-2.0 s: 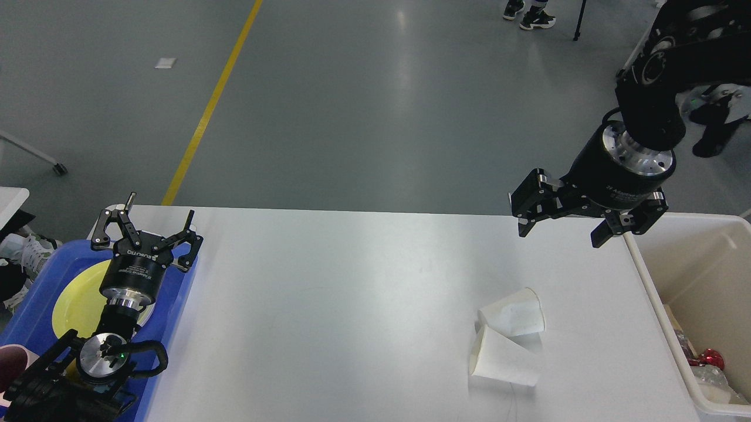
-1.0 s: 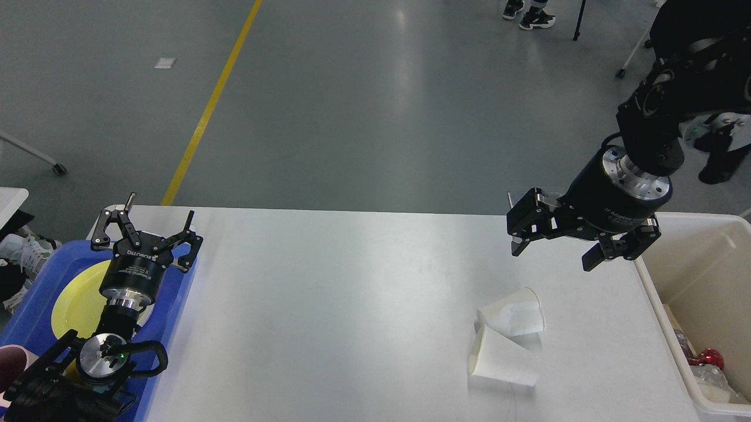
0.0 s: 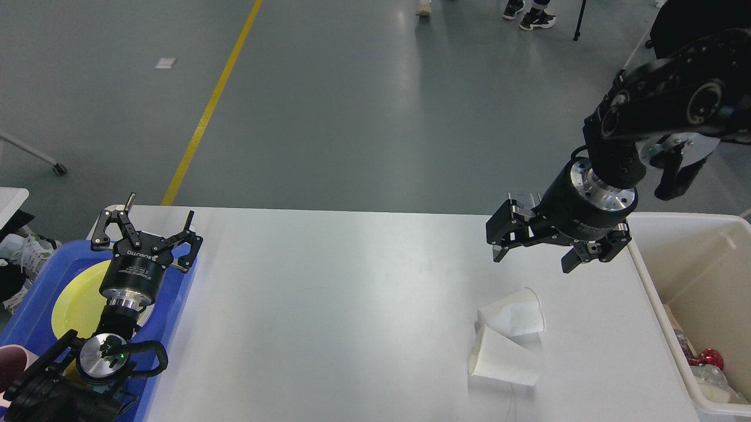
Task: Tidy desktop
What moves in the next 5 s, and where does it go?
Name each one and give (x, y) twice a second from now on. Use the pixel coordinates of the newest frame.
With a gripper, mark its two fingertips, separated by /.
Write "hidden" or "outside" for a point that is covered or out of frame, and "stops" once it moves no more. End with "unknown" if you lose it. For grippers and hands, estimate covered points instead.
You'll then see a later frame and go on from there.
white paper cup: (505, 359) (505, 359) (505, 359) (505, 359) (505, 359) (499, 358) (482, 353) (501, 323) (560, 243) (619, 205) (712, 213)
robot's right gripper: (498, 259)/(560, 267) (504, 296)/(557, 317) (501, 276)/(524, 327) (505, 314)/(515, 366) (505, 334)/(505, 383) (499, 356)/(499, 376) (477, 363)/(477, 363) (493, 332)/(493, 332) (560, 239)/(560, 239) (626, 198)/(626, 198) (718, 203)/(718, 203)

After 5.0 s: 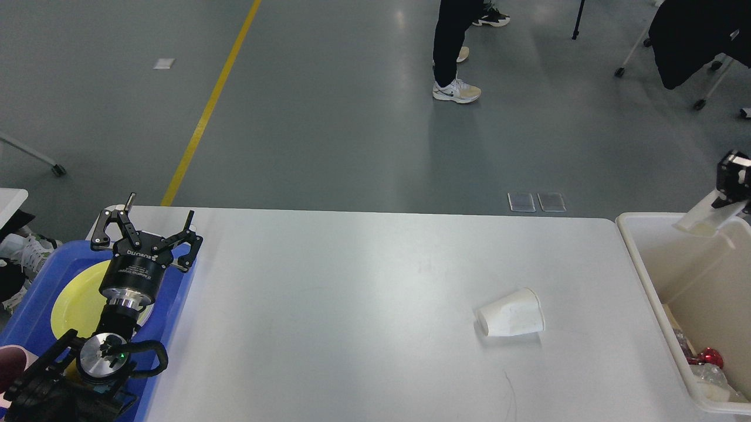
white paper cup: (711, 212) (736, 267) (736, 349) (727, 354) (707, 364) stops
robot's right gripper: (717, 203)/(717, 203) outside outside (714, 347)/(740, 365) (706, 327)/outside (687, 260)/(737, 290) (596, 194)/(655, 210) (537, 223)/(608, 232) (529, 226)/(597, 238) (515, 243)/(565, 279) (510, 290)/(533, 337)

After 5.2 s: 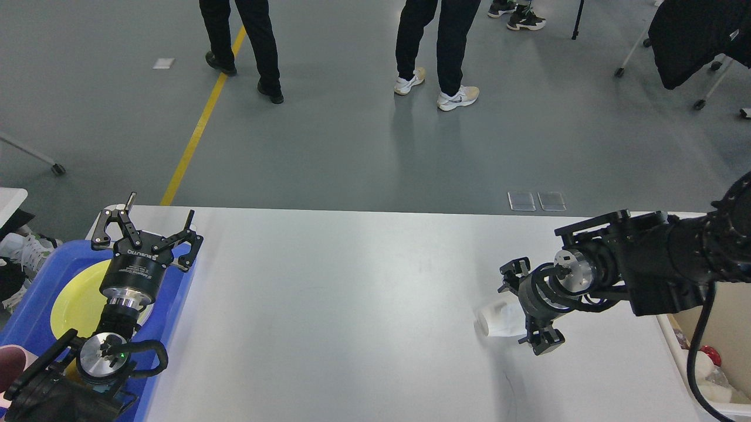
white paper cup: (513, 314) (513, 314) (512, 317) (514, 306) (519, 281) (542, 248) (583, 219) (638, 208) (721, 230) (734, 277) (736, 312)
robot's right gripper: (500, 292)/(519, 338) (500, 296)/(521, 339) (504, 303)/(520, 340) (502, 321)/(502, 321) (525, 296)/(525, 296) (537, 245)/(537, 245) (567, 203)/(567, 203) (631, 210)/(631, 210) (720, 222)/(720, 222) (741, 275)/(741, 275) (742, 311)/(742, 311)

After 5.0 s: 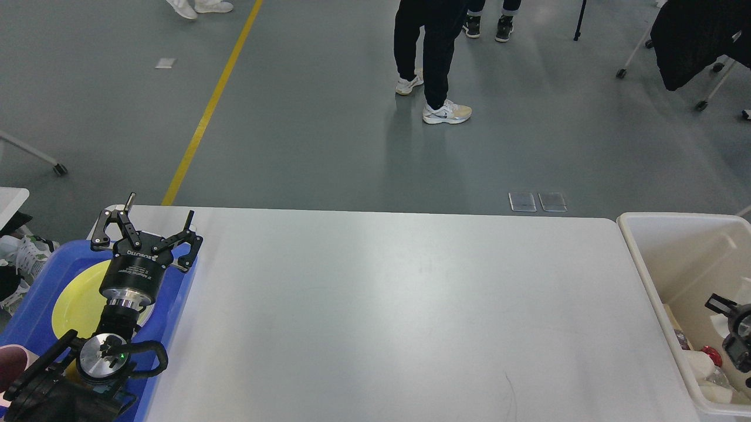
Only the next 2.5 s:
white paper cup: (736, 312) (730, 328) (715, 349) (702, 363) (701, 363) hidden
robot's right gripper: (742, 311)/(742, 311) (734, 336)/(734, 336) (714, 322)/outside (700, 280)/(742, 316) (687, 172)/(671, 217) (634, 135)/(591, 169)

